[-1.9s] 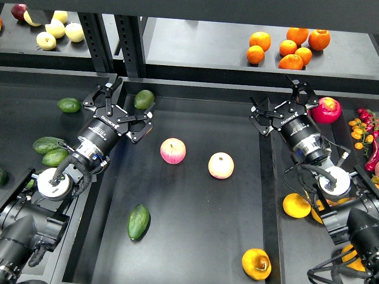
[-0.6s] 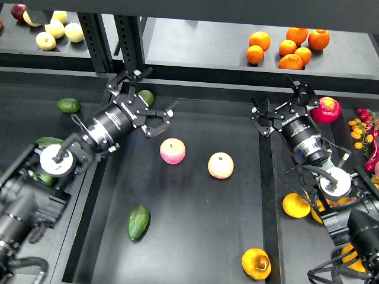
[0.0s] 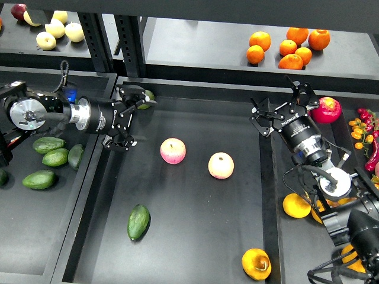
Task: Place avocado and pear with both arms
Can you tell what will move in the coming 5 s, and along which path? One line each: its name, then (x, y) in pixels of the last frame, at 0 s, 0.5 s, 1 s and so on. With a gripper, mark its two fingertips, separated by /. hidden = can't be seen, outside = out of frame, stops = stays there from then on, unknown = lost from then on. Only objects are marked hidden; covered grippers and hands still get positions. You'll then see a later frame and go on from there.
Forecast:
elongated green avocado: (139, 222) (139, 222) (139, 222) (139, 222) (139, 222) (139, 222) (139, 222) (139, 222) (140, 218) (141, 211) (90, 172)
left gripper: (156, 102)/(146, 139) (151, 130)/(129, 156) (146, 174)/(118, 189) (148, 198)/(119, 207) (151, 216)/(122, 223) (154, 221)/(125, 227) (153, 223)/(124, 229) (149, 225)/(130, 228) (148, 221)/(131, 224) (150, 213)/(134, 217) (101, 168)/(84, 176)
right gripper: (252, 98)/(287, 76) (251, 100)/(286, 77) (251, 101)/(286, 78) (251, 102)/(286, 80) (251, 103)/(286, 81) (251, 103)/(286, 82) (251, 104)/(286, 82) (251, 105)/(286, 83) (252, 106)/(286, 84) (252, 108)/(286, 86) (251, 108)/(285, 87)

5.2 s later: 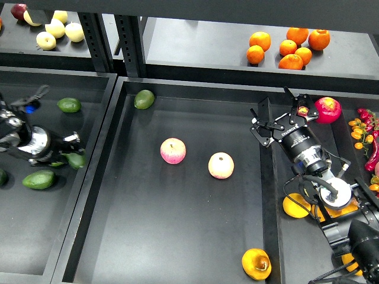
elongated green avocado: (71, 157) (35, 156) (6, 157) (0, 166) (4, 172) (8, 178) (14, 183) (16, 185) (19, 191) stops
left gripper: (83, 152)/(65, 162) (46, 150)/(29, 160) (17, 153)/(1, 162) (7, 161)/(0, 170) (13, 167)/(1, 176) (18, 173)/(2, 183) (24, 179)/(7, 189) (27, 180)/(10, 191) (29, 187)/(13, 197) (49, 171)/(37, 187) (77, 145)/(70, 169)

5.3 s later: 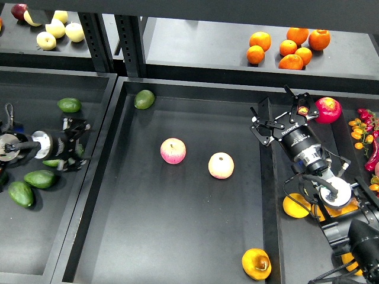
left gripper: (96, 129)/(91, 158) (102, 97)/(115, 124) (115, 82)/(137, 110) (122, 69)/(150, 93) (121, 68)/(152, 89) (119, 70)/(151, 91) (118, 73)/(150, 94) (117, 76)/(149, 97) stops
right gripper: (251, 107)/(285, 85) (250, 106)/(285, 84) (249, 100)/(283, 77) (248, 97)/(283, 74) (244, 95)/(278, 70) (238, 92)/(271, 65) (216, 105)/(240, 71) (216, 139)/(220, 99) (246, 158)/(237, 122) (283, 213)/(262, 184) (294, 251)/(268, 224)

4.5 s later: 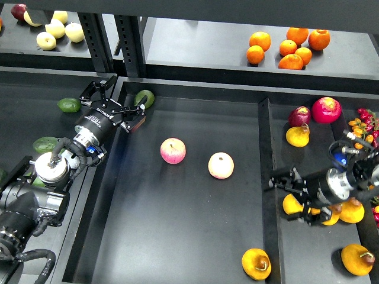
yellow pear with brown tip: (256, 264) (256, 264) (256, 264) (256, 264) (256, 264) (256, 264) (252, 261) (249, 259) (240, 238) (257, 202) (289, 207)
right gripper: (287, 218)/(265, 190) (295, 255)/(268, 227) (289, 267)/(261, 239) (284, 274)/(257, 247) (279, 275)/(253, 250) (273, 273)/(251, 253) (264, 269)/(248, 253) (260, 265)/(246, 251) (252, 242)/(241, 230) (270, 208)/(261, 194) (303, 212)/(293, 198)

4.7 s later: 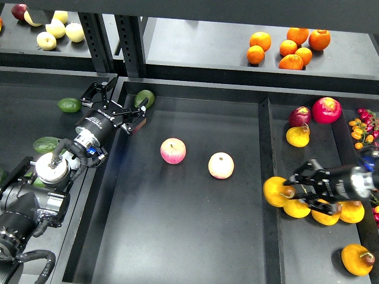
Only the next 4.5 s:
yellow pear with brown tip: (278, 192) (298, 218) (318, 245) (315, 267) stops
left gripper: (116, 78)/(147, 98) (116, 78)/(147, 98) (116, 78)/(147, 98) (116, 78)/(147, 98) (116, 78)/(147, 98) (115, 77)/(147, 98) (115, 76)/(147, 97) (112, 74)/(144, 93) (110, 69)/(144, 88) (113, 64)/(147, 85)
right gripper: (292, 197)/(283, 183) (311, 224)/(302, 210) (330, 251)/(320, 236) (327, 273)/(317, 256) (335, 263)/(323, 239) (346, 220)/(335, 183) (317, 150)/(323, 113) (249, 121)/(269, 87) (228, 104)/(256, 76) (242, 93)/(273, 68)

